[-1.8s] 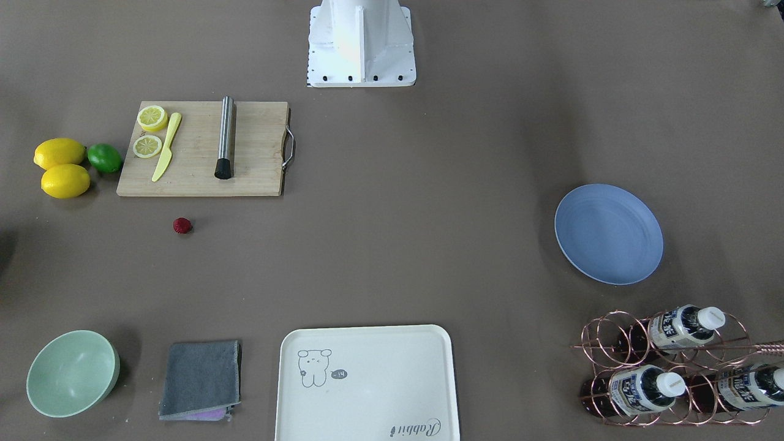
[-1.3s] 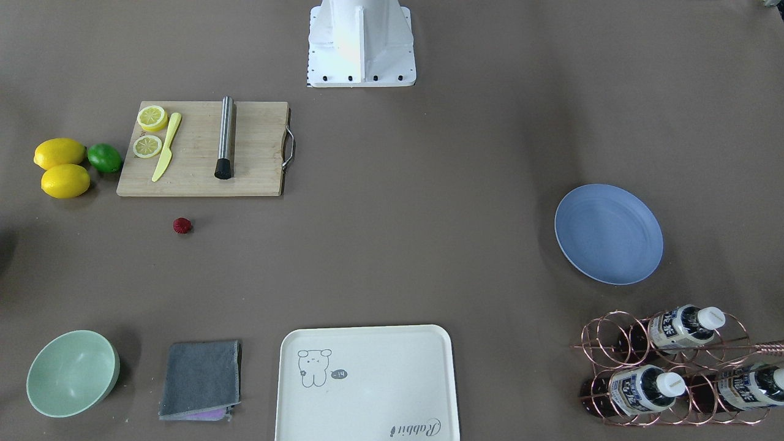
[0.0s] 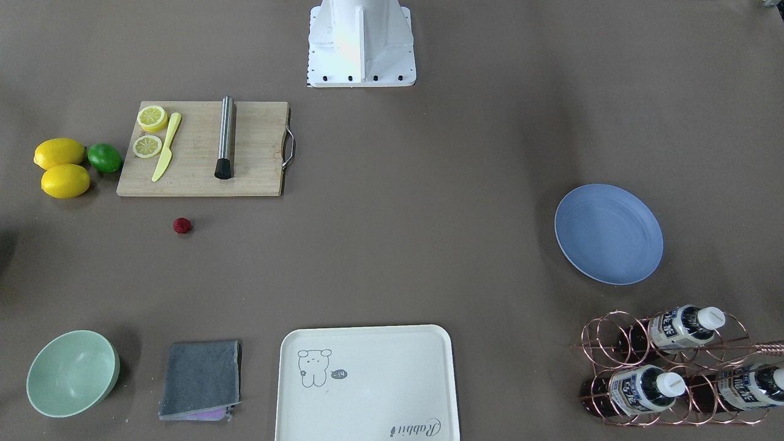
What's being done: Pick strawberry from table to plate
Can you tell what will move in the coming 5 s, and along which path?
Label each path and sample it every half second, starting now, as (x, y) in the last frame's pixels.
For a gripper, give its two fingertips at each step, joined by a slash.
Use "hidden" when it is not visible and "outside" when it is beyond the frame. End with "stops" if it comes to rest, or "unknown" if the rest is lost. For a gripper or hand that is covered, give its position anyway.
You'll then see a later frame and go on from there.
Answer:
blue plate: (609, 234) (609, 234) (609, 234) (609, 234) (609, 234) (609, 234) (609, 234) (609, 234) (609, 234) (595, 242) (574, 251)
robot's left gripper: outside outside outside outside outside (764, 212)/(725, 207) (701, 238)/(665, 234) (677, 247)/(647, 243) (664, 246)/(641, 243) (648, 245)/(647, 244) (623, 249)/(622, 249)
robot's right gripper: outside outside outside outside outside (48, 226)/outside (79, 229)/(24, 237) stops

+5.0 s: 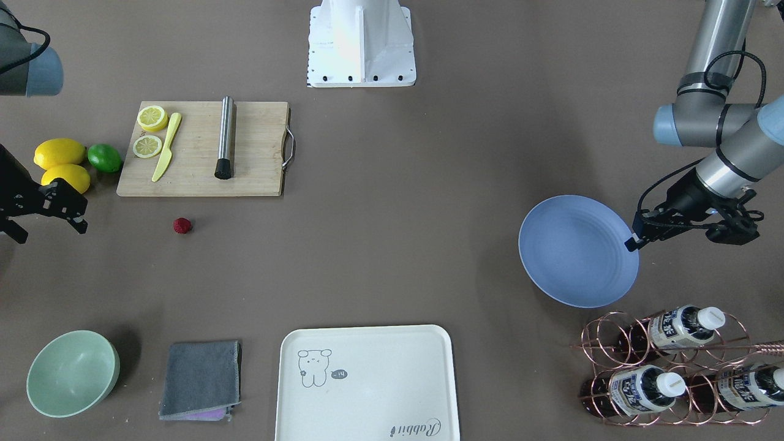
blue plate: (578, 251) (514, 245) (450, 239) (386, 233) (378, 234) stops
robot's left gripper: (627, 249)/(626, 249) (540, 253)/(539, 253) (462, 237)/(461, 237) (433, 226)/(431, 226) (431, 225)/(425, 225) (497, 225)/(459, 223) (655, 221)/(613, 215) outside/(742, 190) outside/(780, 180) stops
robot's right gripper: (83, 230)/(28, 239) (83, 228)/(29, 237) (83, 227)/(28, 236) (84, 226)/(29, 235) (86, 226)/(32, 235) (95, 225)/(42, 233) (129, 222)/(80, 228) (179, 218)/(134, 221) (204, 216)/(161, 220) (210, 227)/(172, 230) (206, 229)/(168, 233)

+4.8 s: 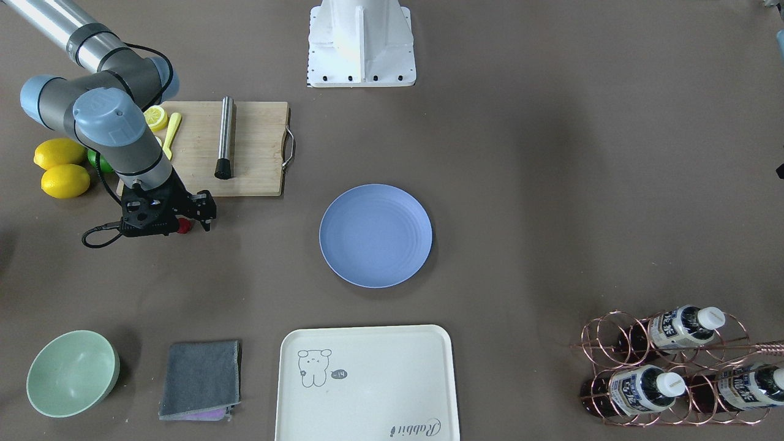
red strawberry: (183, 225) (186, 223) (190, 222) (192, 221) hidden hidden (361, 238) (364, 233) stops
robot's left gripper: outside/(782, 177) outside/(782, 177) outside/(783, 177) outside/(783, 176) outside/(783, 176) outside outside outside outside outside outside
robot's right gripper: (207, 229)/(170, 233) (202, 229)/(168, 232) (196, 230)/(181, 231) (227, 222)/(210, 224) (306, 224)/(288, 224) (361, 245)/(344, 244) (373, 241)/(357, 241) (378, 233)/(363, 233) (382, 235)/(352, 233) (378, 247)/(333, 245) (259, 263)/(205, 267)

